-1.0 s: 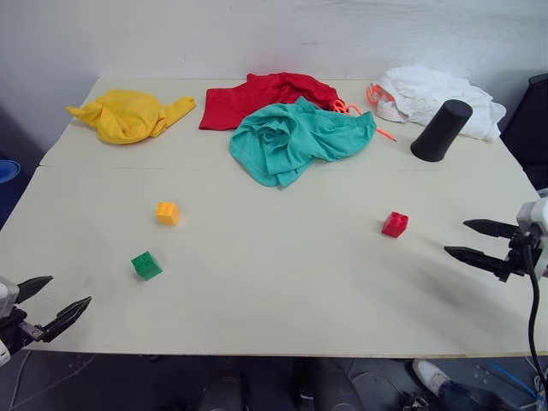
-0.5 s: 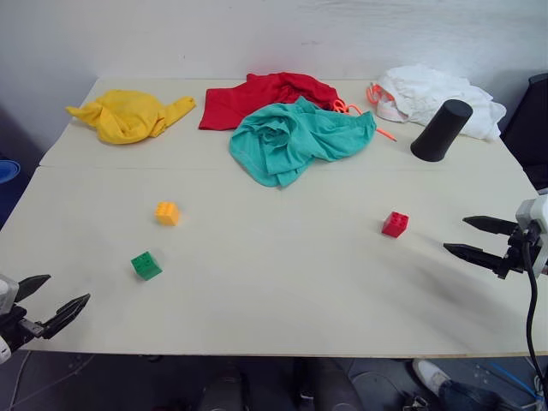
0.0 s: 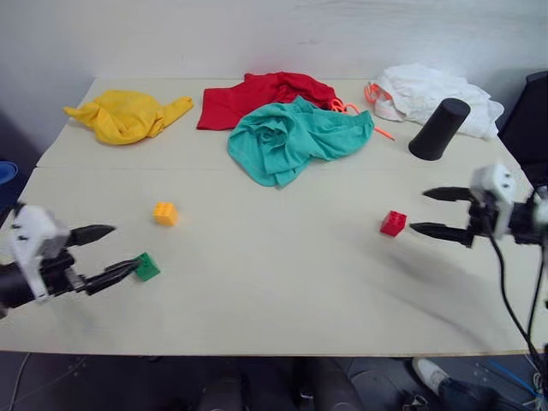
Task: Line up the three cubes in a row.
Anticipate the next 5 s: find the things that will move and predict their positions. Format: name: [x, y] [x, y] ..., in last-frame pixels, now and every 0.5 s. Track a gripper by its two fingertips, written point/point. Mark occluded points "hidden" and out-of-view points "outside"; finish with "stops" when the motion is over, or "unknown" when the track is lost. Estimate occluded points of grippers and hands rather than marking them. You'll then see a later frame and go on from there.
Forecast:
red cube: [395, 224] [395, 224] [393, 225] [353, 284] [348, 287] [350, 289] stops
green cube: [146, 265] [146, 265] [146, 265] hidden hidden [152, 262] [146, 265] [166, 266] [221, 267] [271, 277] [272, 278]
left gripper: [116, 228]/[142, 260] [207, 219]/[214, 268] [227, 223]/[228, 275] [241, 255]/[230, 312] [240, 253]/[232, 308] [144, 254]/[160, 293] [127, 246]/[150, 274] [165, 250]/[180, 276] [223, 256]/[228, 279] [278, 267]/[276, 290] [275, 263]/[275, 299]
right gripper: [421, 193]/[408, 225] [386, 207]/[378, 235] [387, 216]/[380, 234] [338, 277]/[344, 297] [330, 273]/[338, 308] [329, 235]/[337, 280] [327, 210]/[334, 258] [328, 219]/[337, 268] [342, 237]/[352, 285] [358, 247]/[361, 295] [357, 241]/[360, 289]

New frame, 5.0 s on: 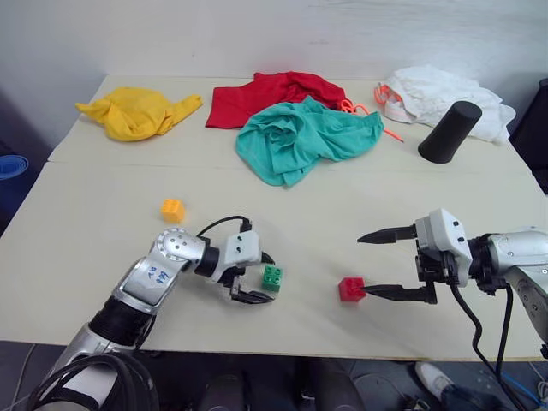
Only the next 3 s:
yellow cube: [173, 211] [173, 211] [173, 211] [173, 210] [177, 223] [198, 252] [214, 266]
left gripper: [275, 263]/[275, 299] [162, 239]/[183, 265] [147, 203]/[182, 209] [165, 202]/[190, 209] [177, 216]/[196, 229] [206, 243]/[212, 264] [229, 259]/[223, 283]
right gripper: [357, 241]/[360, 289] [342, 222]/[345, 269] [330, 219]/[336, 266] [325, 221]/[329, 269] [328, 223]/[331, 271] [338, 235]/[341, 282] [344, 243]/[348, 290]

